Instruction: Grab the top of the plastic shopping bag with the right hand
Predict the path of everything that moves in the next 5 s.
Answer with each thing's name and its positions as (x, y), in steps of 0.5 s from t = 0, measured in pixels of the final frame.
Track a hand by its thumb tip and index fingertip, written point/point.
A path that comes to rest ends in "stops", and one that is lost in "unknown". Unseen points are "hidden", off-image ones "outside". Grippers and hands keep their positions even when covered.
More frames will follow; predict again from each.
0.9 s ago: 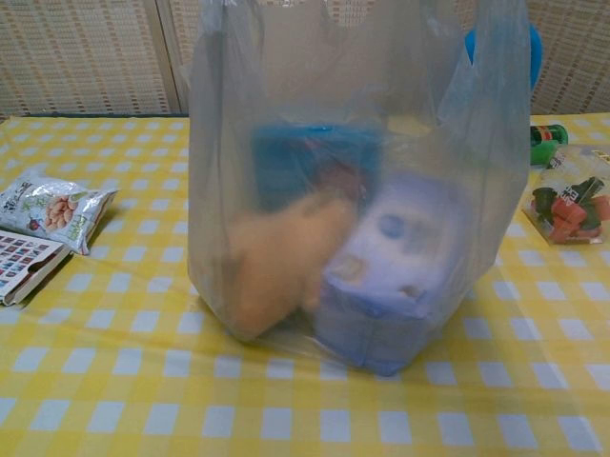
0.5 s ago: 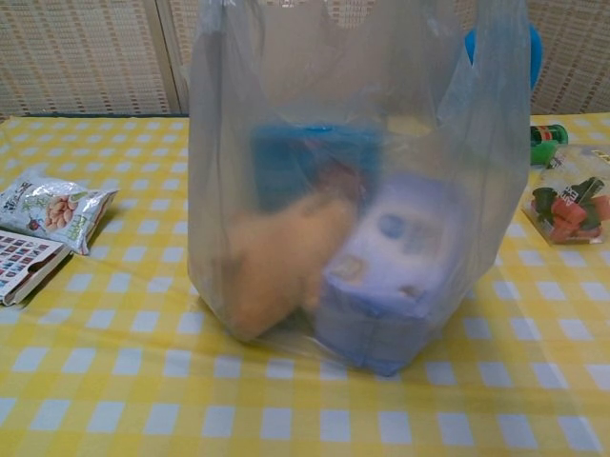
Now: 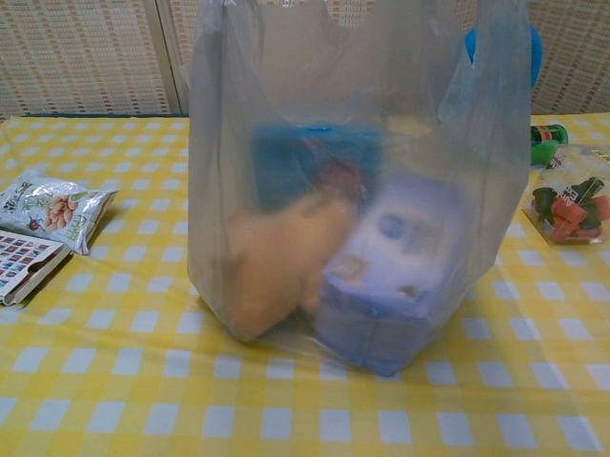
translucent plastic shopping bag with groceries: (355, 181) (356, 181) (351, 182) (338, 187) (332, 187) (328, 185) (323, 183) (315, 178) (308, 173) (308, 168) (323, 165)
right black robot hand: outside outside (435, 168)/(328, 35) (336, 174)/(256, 50) (290, 163)/(217, 38) (248, 141)/(168, 15) (214, 109)/(133, 2) (184, 59)/(143, 0) outside outside outside

